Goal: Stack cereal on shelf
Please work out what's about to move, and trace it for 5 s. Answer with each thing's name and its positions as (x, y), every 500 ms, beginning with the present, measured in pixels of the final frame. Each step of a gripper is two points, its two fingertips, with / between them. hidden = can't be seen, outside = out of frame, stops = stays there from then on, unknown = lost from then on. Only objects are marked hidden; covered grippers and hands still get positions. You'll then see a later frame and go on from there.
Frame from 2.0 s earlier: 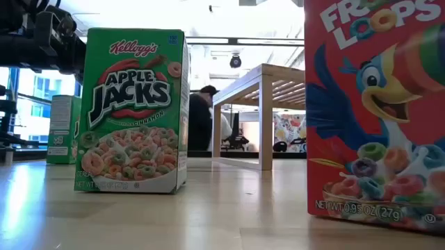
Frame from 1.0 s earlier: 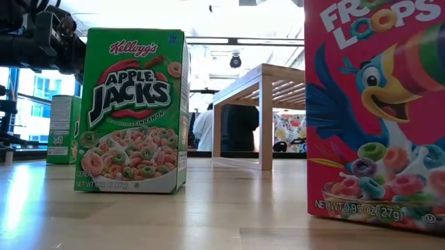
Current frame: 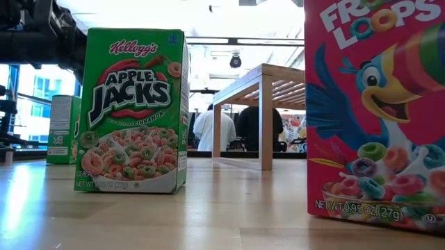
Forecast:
red Froot Loops box: hidden hidden hidden hidden hidden hidden hidden (205, 34) (223, 57) (231, 69) (232, 69)
robot's left gripper: (120, 50)/(120, 50) (130, 43)/(130, 42) (156, 78)/(157, 67) (173, 94)/(179, 88) (162, 108)/(167, 106) (158, 115)/(158, 115) (169, 76)/(170, 72) (196, 17)/(199, 11) (216, 59)/(220, 56) (223, 63)/(226, 60) (223, 64)/(228, 60)

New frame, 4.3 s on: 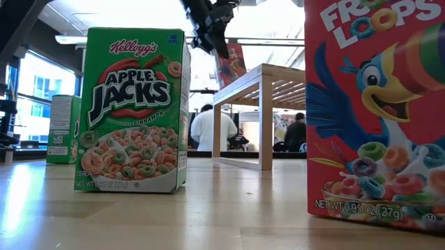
robot's left gripper: (222, 63)/(226, 61) (224, 62)/(228, 59) (227, 61)/(232, 57) (224, 29)/(226, 24) (209, 46)/(209, 45) (195, 17)/(195, 17) (194, 17)/(194, 17) (191, 16)/(191, 16) (190, 20)/(190, 20) (191, 24)/(191, 24) (191, 24)/(191, 24)
robot's right gripper: (337, 81)/(337, 81) (337, 81)/(337, 81) (337, 81)/(337, 81) (337, 81)/(337, 81) (337, 81)/(337, 81) (337, 81)/(337, 81) (337, 81)/(337, 81) (341, 58)/(341, 58) (351, 25)/(351, 25) (346, 23)/(346, 23) (342, 30)/(337, 37)

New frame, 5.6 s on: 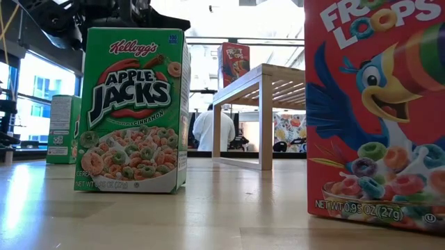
blue Frosted Flakes box: hidden hidden hidden hidden hidden (278, 10) (276, 19) (275, 42) (272, 61) (271, 67) (273, 72)
robot's left gripper: (191, 25)/(191, 25) (191, 24)/(191, 24) (191, 24)/(191, 24) (191, 24)/(191, 24) (191, 24)/(191, 24) (190, 36)/(190, 36) (190, 33)/(190, 33) (190, 36)/(190, 36) stops
robot's right gripper: (345, 25)/(336, 36) (330, 30)/(325, 57) (338, 55)/(349, 77) (339, 95)/(362, 103) (344, 117)/(361, 119) (323, 59)/(329, 71) outside/(278, 3) (284, 47)/(280, 48) (276, 61)/(272, 63) (273, 62)/(269, 63) (263, 46)/(260, 46)

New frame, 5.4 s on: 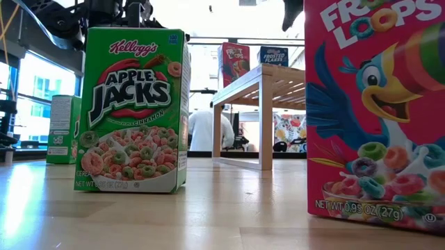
robot's left gripper: (190, 38)/(190, 38) (190, 37)/(190, 37) (190, 37)/(190, 37) (190, 39)/(190, 39) (190, 38)/(190, 38) (190, 38)/(190, 38) (190, 38)/(190, 38) (190, 39)/(190, 39) (190, 41)/(190, 41) (191, 48)/(191, 48) (191, 52)/(191, 52)
robot's right gripper: (285, 41)/(286, 42) (295, 78)/(296, 78) (283, 84)/(283, 84) (293, 75)/(293, 75) (282, 87)/(282, 87) (270, 84)/(270, 84) (268, 89)/(268, 89) (268, 72)/(268, 72) (269, 45)/(269, 45) (242, 12)/(239, 38) (153, 12)/(171, 54)

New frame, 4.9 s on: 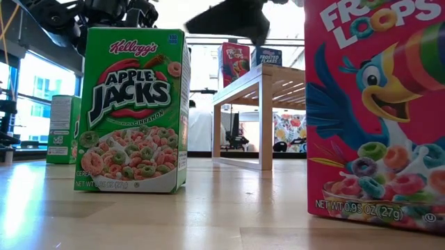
green Apple Jacks box: (133, 110) (133, 110) (124, 97) (157, 50) (249, 1) (297, 13) (304, 44) (306, 66) (304, 71) stops
robot's left gripper: (191, 51)/(191, 51) (191, 53)/(191, 53) (191, 53)/(191, 53) (179, 53)/(179, 53) (177, 44)/(177, 44) (179, 35)/(179, 35) (181, 35)/(181, 35) stops
robot's right gripper: outside/(183, 44) (122, 55)/(153, 81) (130, 73)/(151, 93) outside/(146, 3) outside (301, 6)/(296, 13) (303, 33)/(300, 39) (304, 58)/(303, 62) (302, 65)/(300, 69) (298, 66)/(298, 70) (300, 57)/(301, 60)

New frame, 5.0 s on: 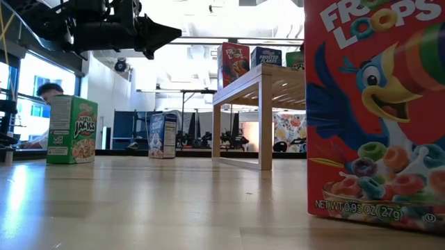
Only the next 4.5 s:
robot's right gripper: (300, 57)/(301, 60) (310, 38)/(311, 41) (314, 41)/(314, 41) (315, 56)/(315, 56) (321, 76)/(321, 76) (318, 81)/(318, 81) (317, 77)/(317, 77) (306, 76)/(306, 76) (312, 68)/(312, 68) (304, 81)/(304, 81)

